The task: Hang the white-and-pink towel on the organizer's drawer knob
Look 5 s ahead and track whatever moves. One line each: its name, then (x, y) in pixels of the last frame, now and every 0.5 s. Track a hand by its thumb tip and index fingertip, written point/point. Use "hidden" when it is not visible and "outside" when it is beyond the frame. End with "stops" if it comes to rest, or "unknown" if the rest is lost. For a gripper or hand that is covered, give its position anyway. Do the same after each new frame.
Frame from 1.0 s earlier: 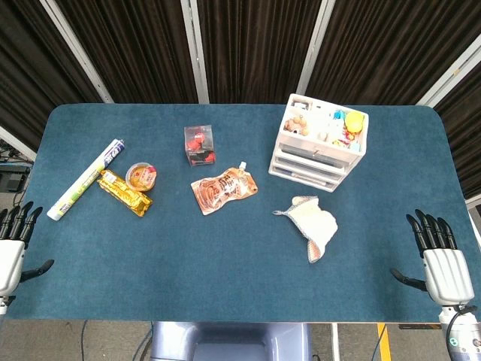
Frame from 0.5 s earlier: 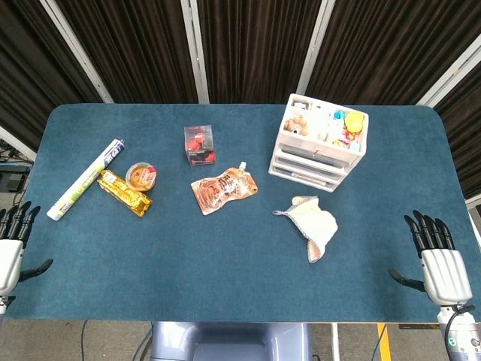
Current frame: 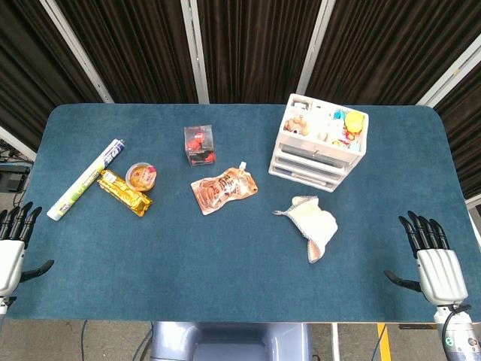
white-and-pink towel: (313, 224) (313, 224) (313, 224) (312, 224) (310, 225) (303, 223) (325, 197) (335, 186) (338, 182) (338, 183) (338, 187)
right robot hand: (384, 272)/(399, 217) (356, 250)/(362, 199) (326, 248)/(327, 202) (313, 246)/(312, 205) (310, 244)/(312, 214) (299, 229)/(304, 210) (320, 200)/(330, 184) (330, 190)/(342, 174) (334, 188)/(346, 171) (334, 189)/(346, 172) (334, 192)/(346, 175)

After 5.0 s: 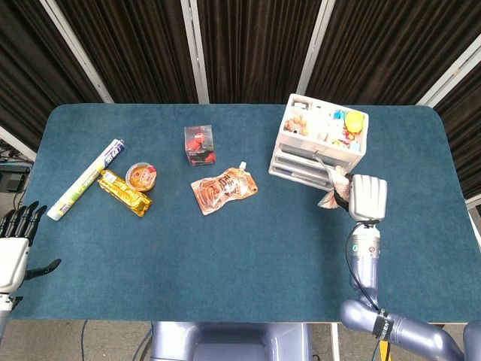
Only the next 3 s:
white-and-pink towel: (338, 187) (338, 188) (338, 185) (337, 187) (337, 192) (328, 196) (324, 199)
right robot hand: (334, 192)/(346, 175) (334, 193)/(346, 177) (334, 190)/(346, 174) (333, 191)/(344, 176) (334, 196)/(345, 180) (322, 204)/(336, 174) (337, 227)/(354, 175)

